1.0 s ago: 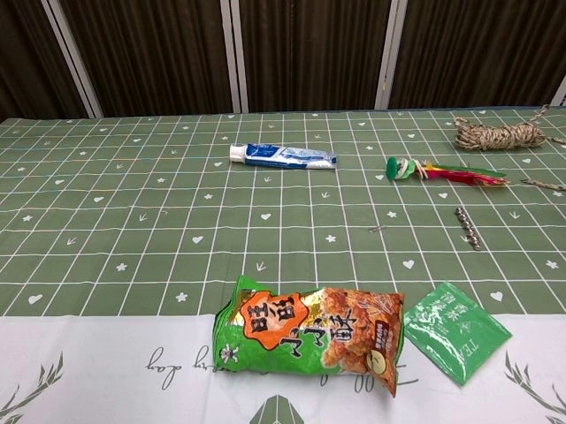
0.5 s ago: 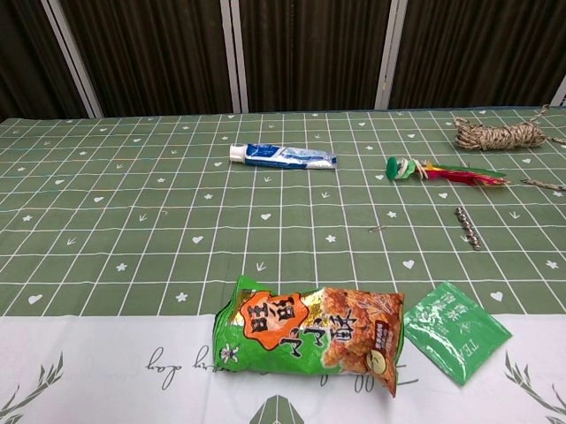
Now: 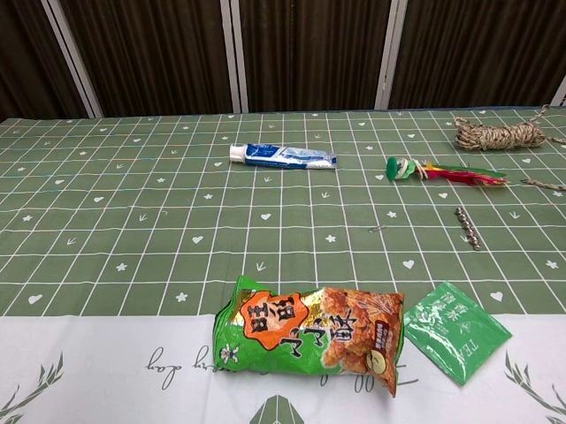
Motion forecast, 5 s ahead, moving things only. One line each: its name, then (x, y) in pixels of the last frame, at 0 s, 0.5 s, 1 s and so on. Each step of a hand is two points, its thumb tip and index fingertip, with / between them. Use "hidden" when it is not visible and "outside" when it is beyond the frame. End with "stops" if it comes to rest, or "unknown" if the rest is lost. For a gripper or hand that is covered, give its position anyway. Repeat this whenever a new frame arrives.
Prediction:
string of silver magnetic beads: (468, 229) (468, 229) (468, 229) (468, 229) (468, 229) (468, 229) (467, 229) (464, 228) (458, 228) stops
right robot hand: outside outside (554, 213)/(529, 129) (526, 234)/(506, 149) (514, 240)/(497, 156) (499, 242)/(486, 160) (483, 241)/(476, 159) (467, 240)/(464, 159) (451, 239)/(450, 158) (439, 235)/(438, 156) (436, 233)/(432, 163)

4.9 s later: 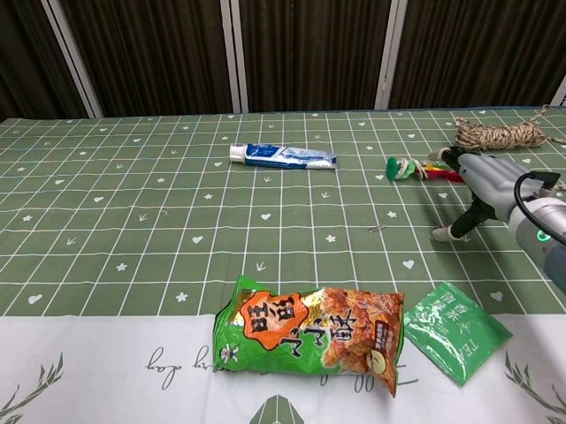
string of silver magnetic beads: (455, 228) (455, 228) (455, 228) (455, 228) (455, 228) (455, 228) (453, 230) (449, 224) (446, 202) (435, 173) (410, 176)
right robot hand: (434, 233)/(430, 156) (447, 231)/(443, 204) (440, 229)/(436, 210) (438, 233)/(433, 217) (438, 232)/(435, 222) (440, 233)/(436, 224) (437, 237)/(435, 228) (432, 223)/(432, 216) (434, 194)/(435, 188) (431, 158)/(434, 154) (408, 160)/(410, 156)

